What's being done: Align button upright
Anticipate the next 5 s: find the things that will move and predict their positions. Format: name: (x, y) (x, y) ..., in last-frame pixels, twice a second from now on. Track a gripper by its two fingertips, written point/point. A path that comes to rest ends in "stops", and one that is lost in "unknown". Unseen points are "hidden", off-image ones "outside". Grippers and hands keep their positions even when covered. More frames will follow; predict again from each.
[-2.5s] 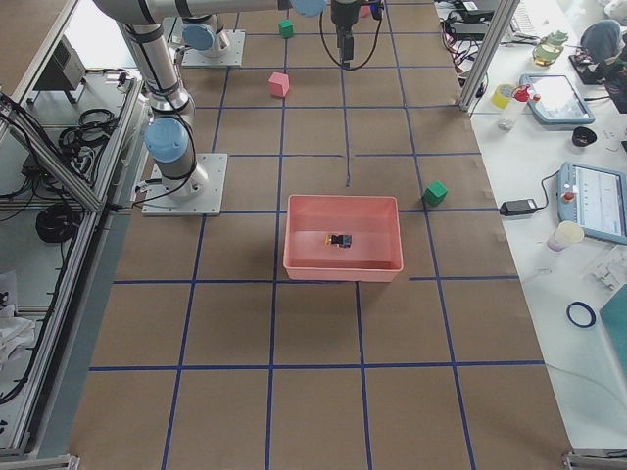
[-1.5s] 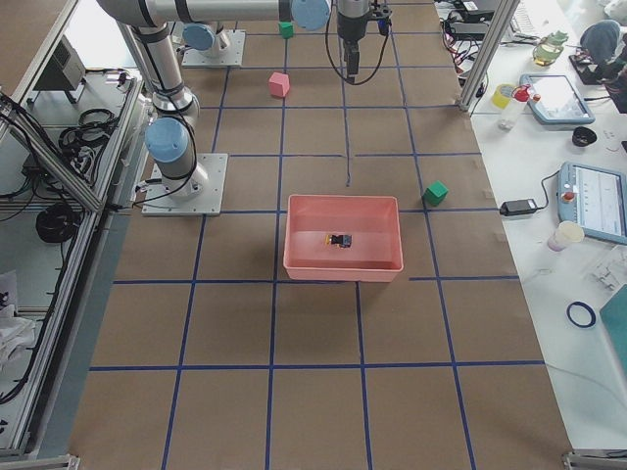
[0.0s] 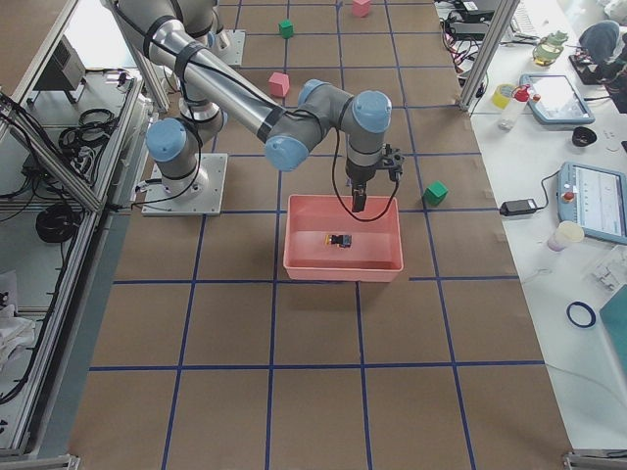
yellow-capped black push button: (339, 240) (339, 240) (339, 240) (339, 240) (339, 240) (339, 240) (339, 240) (339, 240) (340, 239) (350, 221) (366, 185)
robot's right gripper: (355, 184)/(356, 211) (351, 195)/(351, 221) (343, 216)/(344, 242) (340, 220)/(341, 245) (341, 222)/(341, 247) (344, 226)/(345, 251) (344, 227)/(345, 252) (342, 230)/(343, 251) (339, 239)/(339, 250) (353, 226)/(354, 237) (372, 179)/(376, 190)

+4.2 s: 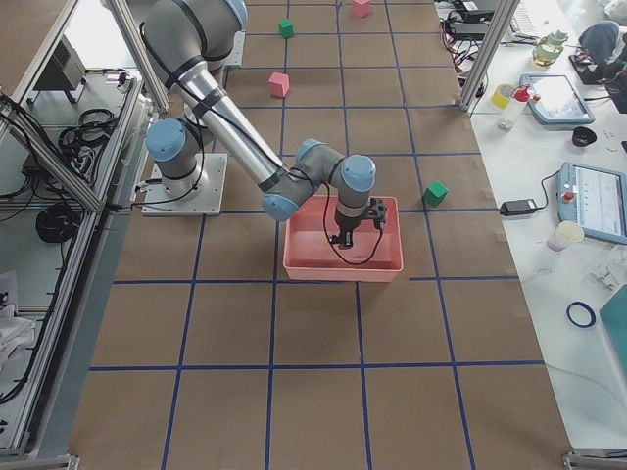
yellow-capped black push button: (340, 239) (359, 206) (365, 159) (362, 104) (355, 96) (349, 89) (346, 94) stops
robot's right gripper: (342, 237)/(342, 248) (365, 208)/(367, 219) (376, 151)/(380, 161) (367, 102)/(370, 110) (355, 80)/(357, 88) (351, 85)/(355, 92) (348, 90)/(352, 97) (345, 93)/(349, 100) (344, 92)/(350, 101) (345, 82)/(354, 97) (353, 83)/(360, 100)

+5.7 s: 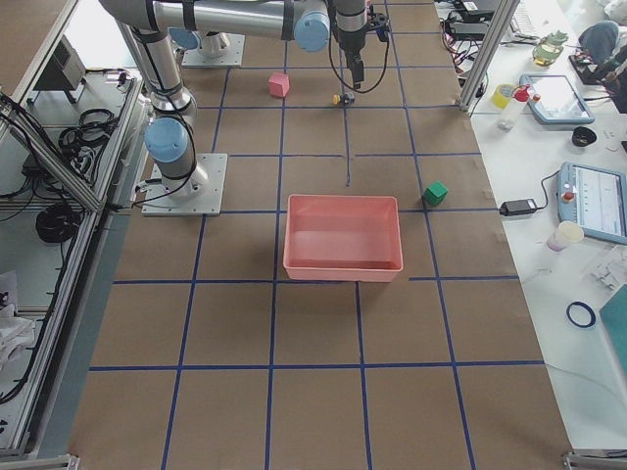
yellow-capped black push button: (344, 99) (344, 99) (344, 99) (344, 99) (344, 99) (345, 99) (353, 93) (363, 86) (372, 79) (368, 80) (359, 84)
robot's left gripper: (341, 31)/(344, 46) (334, 62)/(338, 77) (335, 84)/(339, 97) (340, 93)/(344, 106) (340, 94)/(343, 108) (340, 94)/(341, 106) (341, 96)/(342, 103) (355, 85)/(356, 92) (370, 76)/(373, 81) (355, 82)/(362, 85) (354, 84)/(362, 85)

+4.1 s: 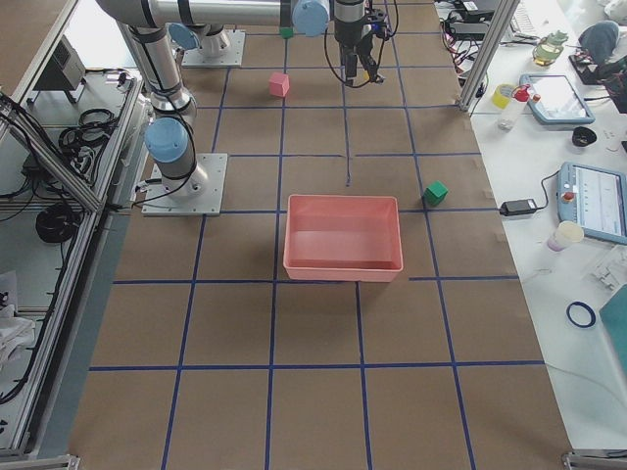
yellow-capped black push button: (374, 77) (366, 81) (358, 85) (349, 95) stops
robot's left gripper: (368, 77)/(372, 82) (354, 82)/(362, 84) (352, 85)/(361, 86) (344, 93)/(353, 95) (344, 95)/(353, 96) (347, 80)/(367, 82) (364, 39)/(380, 41) outside/(372, 6) outside outside outside

